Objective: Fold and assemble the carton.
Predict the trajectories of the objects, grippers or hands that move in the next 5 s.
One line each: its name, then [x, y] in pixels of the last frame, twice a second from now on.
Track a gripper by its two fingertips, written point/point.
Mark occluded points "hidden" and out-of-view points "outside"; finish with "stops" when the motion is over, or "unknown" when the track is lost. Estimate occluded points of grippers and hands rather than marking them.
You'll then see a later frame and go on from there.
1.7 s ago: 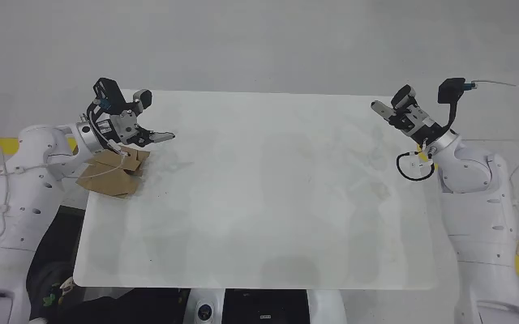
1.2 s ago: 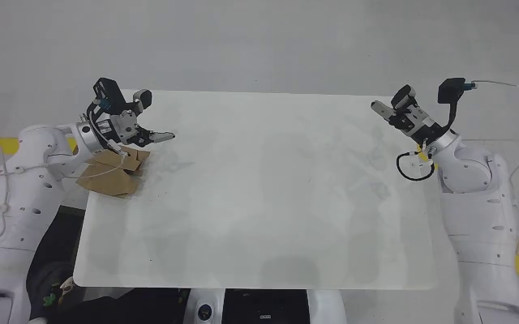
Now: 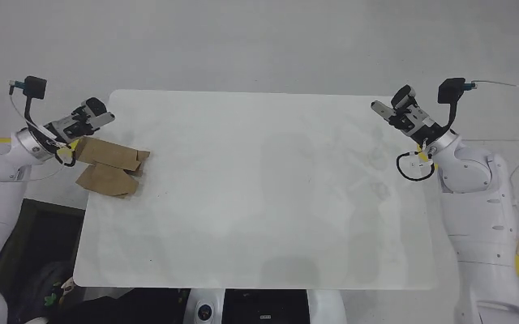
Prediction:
brown cardboard carton: [110, 165] [110, 165] [110, 165] [111, 162] [112, 158] [117, 150] [136, 129] [156, 107] [196, 104] [245, 117] [262, 141]
robot's left gripper: [104, 105]/[112, 116] [67, 112]/[86, 116] [52, 129]/[77, 126] [59, 148]/[85, 138] [71, 156]/[90, 143] [81, 139]/[81, 139] [71, 101]/[71, 101] [108, 74]/[108, 73] [177, 54]/[177, 54] [226, 72]/[227, 72] [253, 97]/[253, 97]

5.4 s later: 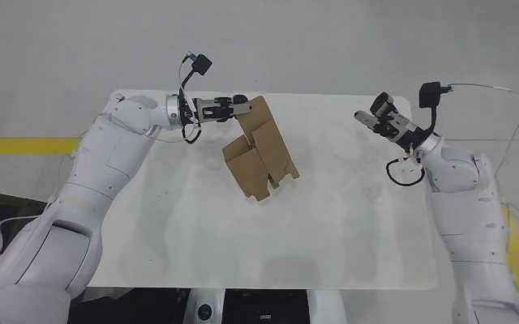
brown cardboard carton: [259, 150] [264, 168] [268, 175] [268, 177] [268, 173] [276, 152] [287, 124] [287, 119] [286, 123] [282, 140] [279, 157]
robot's left gripper: [252, 107]/[252, 107] [261, 124]/[261, 124] [267, 129]/[267, 129] [269, 132]/[269, 132] [267, 132]/[268, 134] [243, 107]/[243, 107] [247, 118]/[249, 120] [258, 133]/[257, 129] [265, 130]/[265, 129] [264, 131]/[264, 131] [258, 165]/[258, 165]
robot's right gripper: [355, 116]/[372, 98] [319, 139]/[313, 124] [292, 158]/[287, 141] [279, 162]/[276, 151] [274, 157]/[274, 157] [291, 134]/[291, 134] [309, 101]/[308, 101] [308, 99]/[308, 99] [305, 98]/[305, 99] [329, 98]/[321, 102] [324, 129]/[319, 128]

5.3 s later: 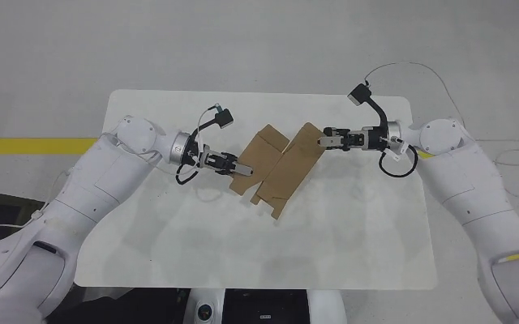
brown cardboard carton: [277, 167] [277, 168] [275, 167] [276, 175] [277, 182] [278, 183] [279, 180] [283, 161] [285, 140] stops
robot's left gripper: [253, 173]/[253, 173] [253, 173]/[253, 173] [252, 173]/[252, 173] [250, 180]/[250, 180] [254, 185]/[254, 185] [255, 184]/[255, 184] [254, 183]/[254, 183] [238, 155]/[240, 154] [245, 141]/[246, 131] [250, 143]/[250, 130] [246, 138]/[243, 123]
robot's right gripper: [320, 143]/[319, 138] [320, 143]/[319, 139] [320, 143]/[319, 139] [318, 148]/[320, 142] [306, 169]/[309, 161] [302, 170]/[304, 167] [303, 169]/[303, 168] [309, 156]/[309, 156] [309, 138]/[309, 139] stops

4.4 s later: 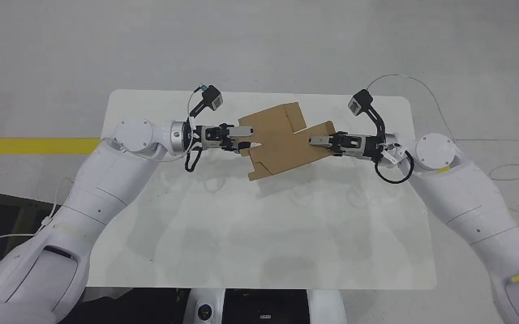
brown cardboard carton: [284, 141] [283, 143] [283, 145] [280, 145] [279, 144] [281, 142] [283, 139] [282, 142] [280, 145] [279, 148] [283, 156]
robot's left gripper: [250, 143]/[251, 130] [247, 139]/[245, 125] [244, 134]/[240, 119] [245, 133]/[241, 116] [246, 134]/[240, 116] [251, 133]/[249, 125] [250, 135]/[249, 129] [250, 134]/[250, 133] [249, 133]/[249, 133] [251, 141]/[251, 141] [260, 153]/[260, 153]
robot's right gripper: [308, 140]/[308, 140] [309, 142]/[309, 142] [307, 144]/[307, 144] [302, 146]/[302, 146] [302, 143]/[302, 143] [304, 141]/[304, 141] [305, 140]/[305, 140] [305, 141]/[305, 141] [324, 129]/[328, 135] [323, 142]/[319, 138] [306, 151]/[302, 147]

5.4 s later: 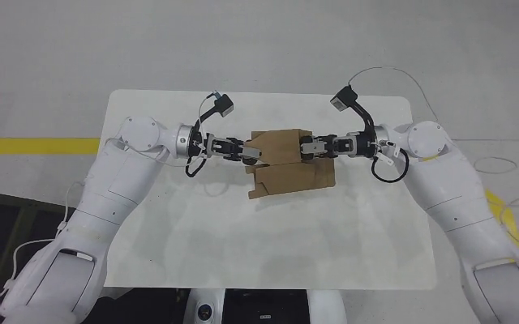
robot's left gripper: [262, 154]/[262, 154] [262, 155]/[262, 155] [262, 156]/[262, 156] [262, 156]/[262, 156] [262, 156]/[262, 156] [253, 153]/[254, 149] [254, 152]/[251, 143] [259, 145]/[252, 134] [265, 145]/[260, 134] [257, 138]/[247, 131] [250, 138]/[246, 129]
robot's right gripper: [303, 149]/[298, 148] [298, 148]/[293, 150] [294, 148]/[291, 150] [291, 148]/[290, 148] [288, 147]/[288, 147] [290, 146]/[290, 146] [287, 144]/[287, 145] [280, 148]/[280, 148] [276, 149]/[276, 149] [286, 143]/[286, 143] [282, 150]/[282, 150]

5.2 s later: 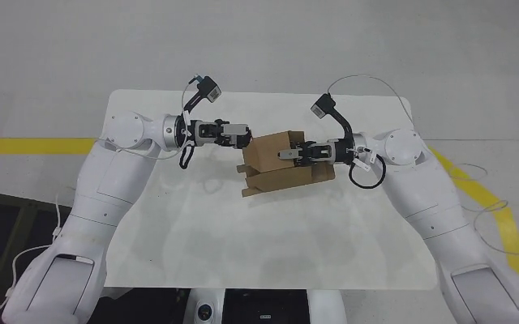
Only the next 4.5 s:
brown cardboard carton: [283, 162] [275, 168] [274, 169] [285, 151] [285, 140] [285, 129] [283, 125] [279, 125] [285, 128] [294, 146]
robot's left gripper: [250, 138]/[246, 129] [253, 138]/[248, 130] [256, 142]/[251, 133] [255, 138]/[251, 135] [257, 143]/[253, 140] [264, 152]/[259, 149] [267, 155]/[263, 150] [261, 147]/[254, 141] [254, 143]/[246, 136] [231, 133]/[219, 129]
robot's right gripper: [277, 155]/[277, 155] [268, 162]/[268, 162] [268, 160]/[268, 160] [281, 142]/[281, 142] [284, 129]/[283, 129] [285, 117]/[285, 117] [276, 124]/[276, 124] [273, 128]/[273, 129] [278, 128]/[278, 128] [290, 150]/[290, 150]

